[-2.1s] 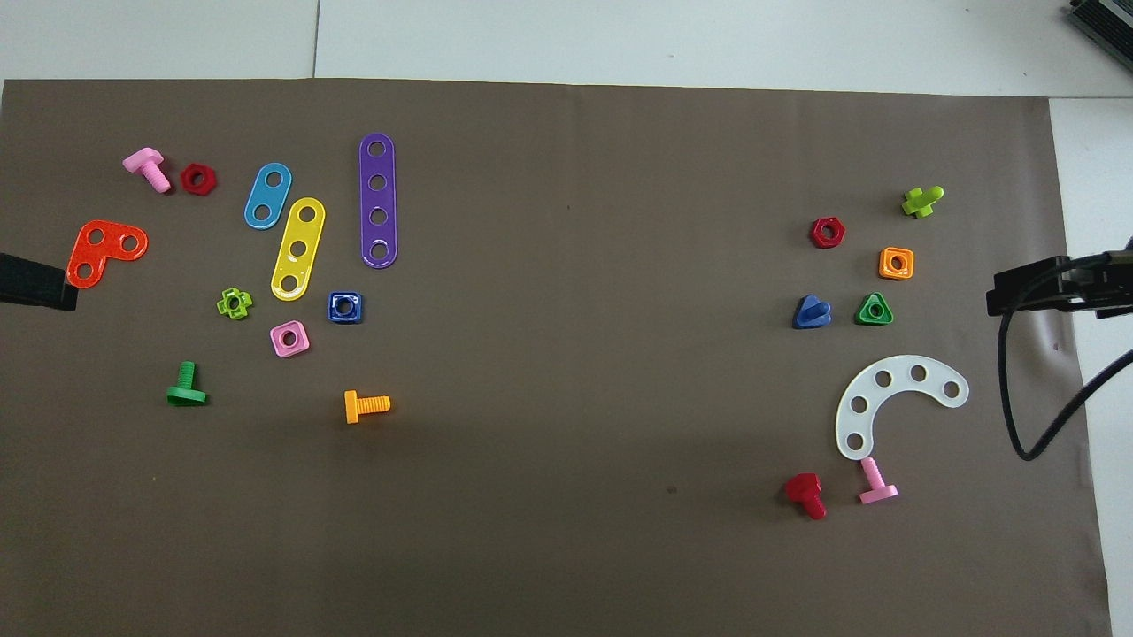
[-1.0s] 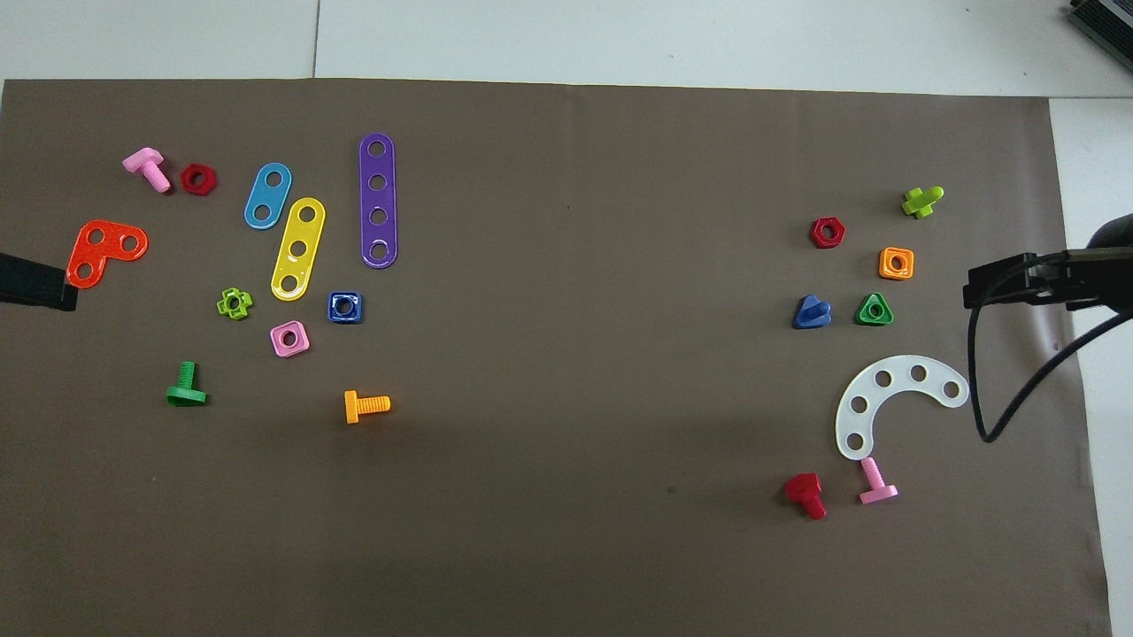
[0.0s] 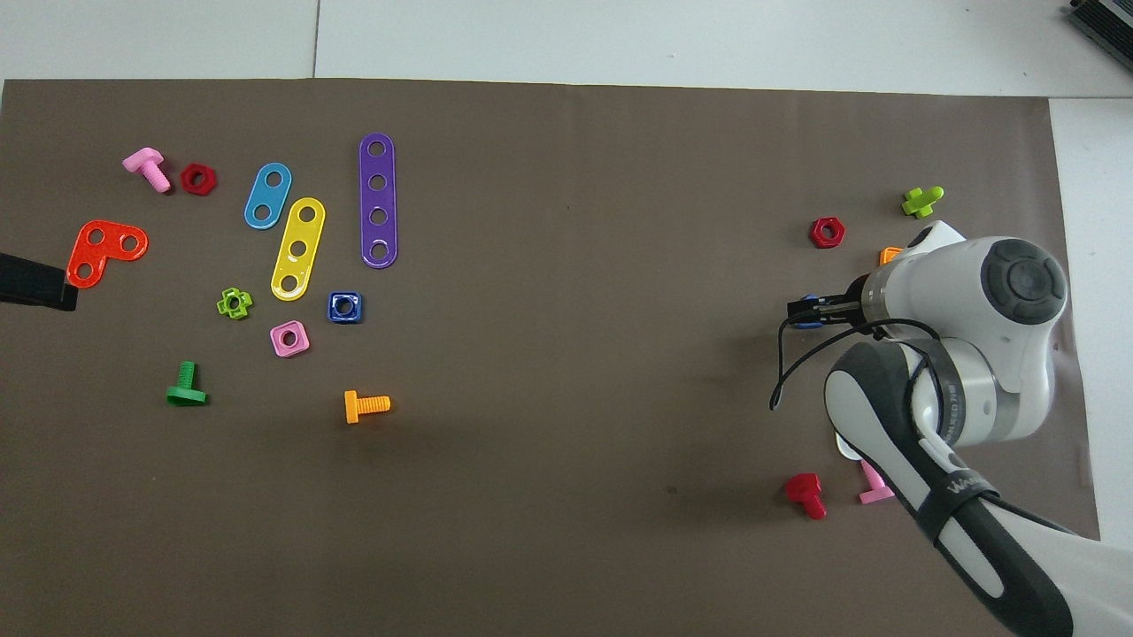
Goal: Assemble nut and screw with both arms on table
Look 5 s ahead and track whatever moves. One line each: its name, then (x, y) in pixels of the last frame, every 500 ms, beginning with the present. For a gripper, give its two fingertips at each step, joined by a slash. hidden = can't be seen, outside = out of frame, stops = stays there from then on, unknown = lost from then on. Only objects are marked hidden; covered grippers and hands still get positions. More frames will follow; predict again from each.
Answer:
blue triangular-head screw: (811, 313) (811, 313) (811, 313) (811, 313) (811, 313) (811, 313) (834, 291) (834, 265) (669, 268) (628, 273) hidden
robot's right gripper: (861, 308)/(799, 312) (846, 304)/(791, 308) (838, 304)/(790, 307) (830, 304)/(797, 307) (824, 305)/(802, 307) (820, 305)/(808, 306) (840, 287)/(827, 287) (814, 247)/(800, 247) (655, 259)/(641, 258) (578, 285)/(565, 283) (563, 283)/(551, 280)

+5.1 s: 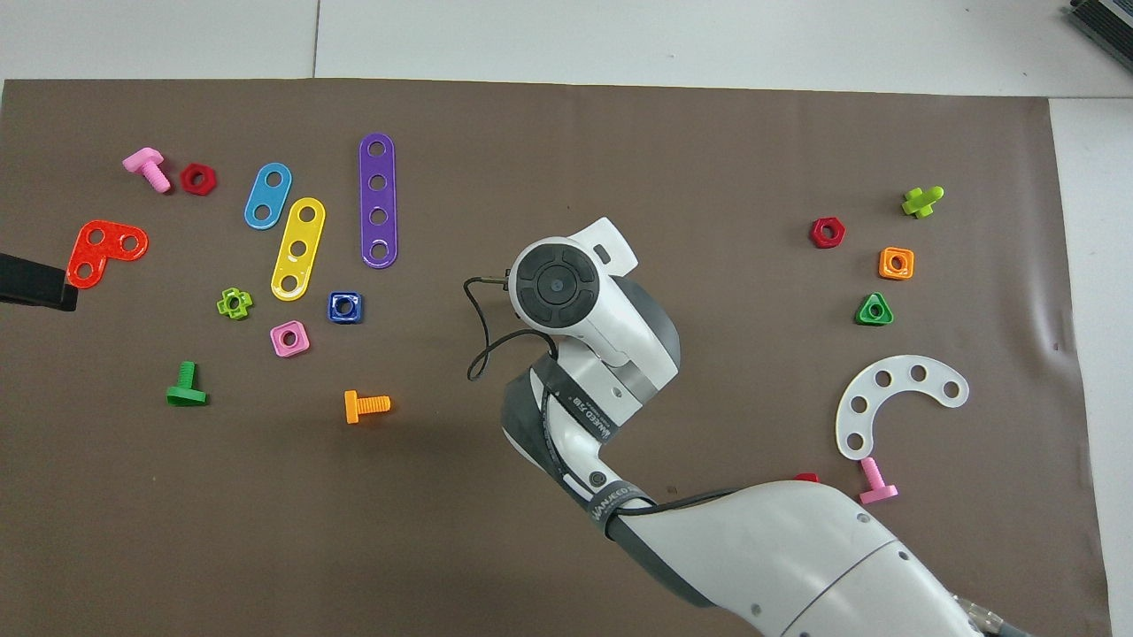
blue square nut: (345, 308) (345, 308) (345, 308) (345, 308) (345, 308) (345, 308) (345, 308) (345, 308) (347, 293) (399, 281) (507, 283)
robot's left gripper: (60, 297)/outside (77, 297)/outside (98, 290)/outside (199, 286)/(109, 285) (297, 291)/(223, 292) (343, 289)/(281, 291) (369, 293)/(314, 295) (365, 294)/(318, 296) (352, 280)/(322, 282) (437, 259)/(405, 260) (530, 268)/(498, 268)
robot's right gripper: (564, 287)/(551, 285) (577, 294)/(538, 288) (614, 261)/(548, 242) (799, 206)/(721, 188) (999, 217)/(907, 207) (1019, 281)/(927, 276) (1018, 286)/(928, 289) (1045, 301)/(950, 304) stops

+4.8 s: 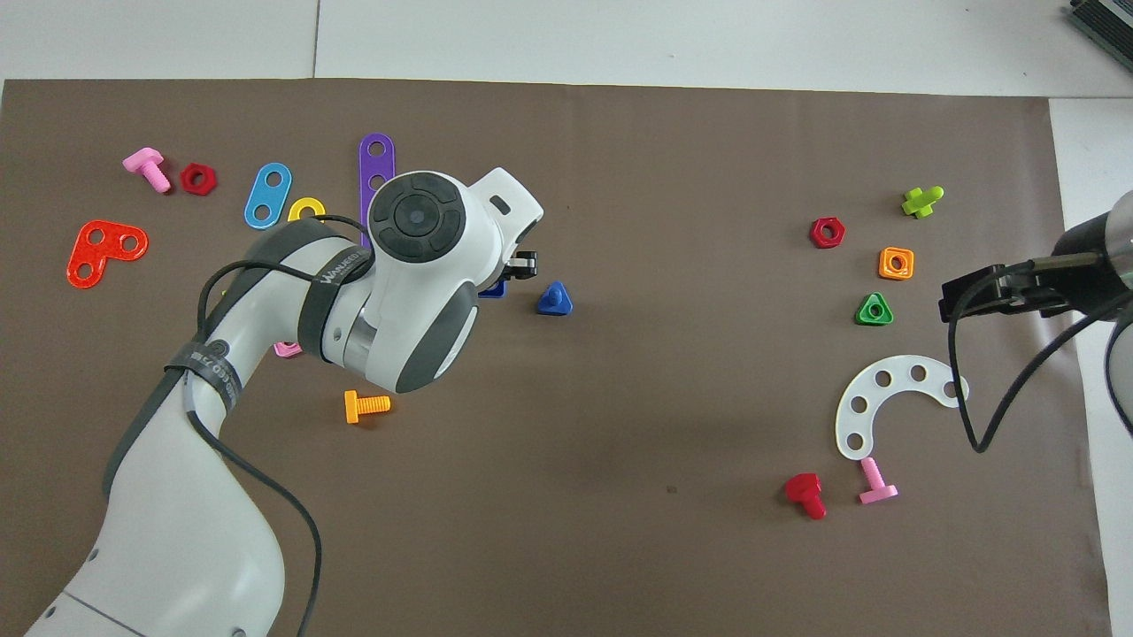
blue square nut: (490, 283) (544, 283) (551, 277) (551, 281) (551, 282) (555, 290) stops
robot's left gripper: (507, 268)/(475, 268) (557, 264)/(526, 265) (565, 256)/(534, 258) (563, 263)/(533, 264) (565, 266)/(535, 267) (565, 275)/(535, 277) (566, 276)/(535, 277) (569, 273)/(539, 274) (566, 278)/(537, 280) (582, 268)/(518, 272) (471, 253)/(400, 256)

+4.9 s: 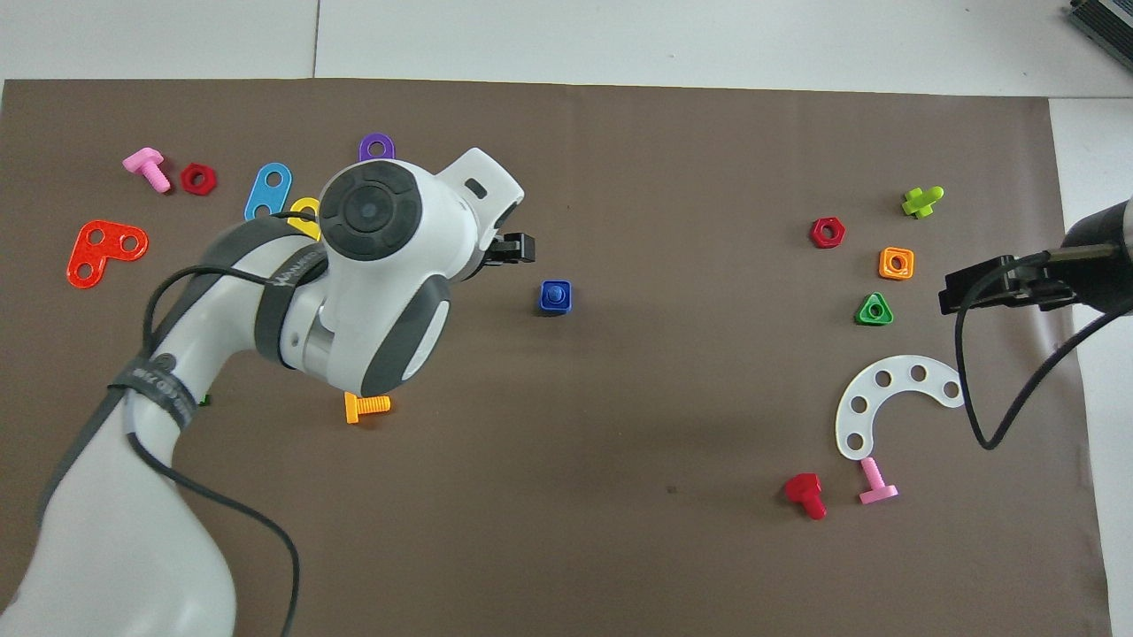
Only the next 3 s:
robot's left gripper: (507, 251)/(437, 255) (305, 255)/(226, 252) (112, 252)/(17, 245) (30, 274)/outside (40, 291)/outside (42, 291)/outside (48, 293)/outside
robot's right gripper: (1040, 298)/(948, 302) (1051, 294)/(957, 298) (1069, 292)/(972, 295) (1062, 291)/(966, 295) stops

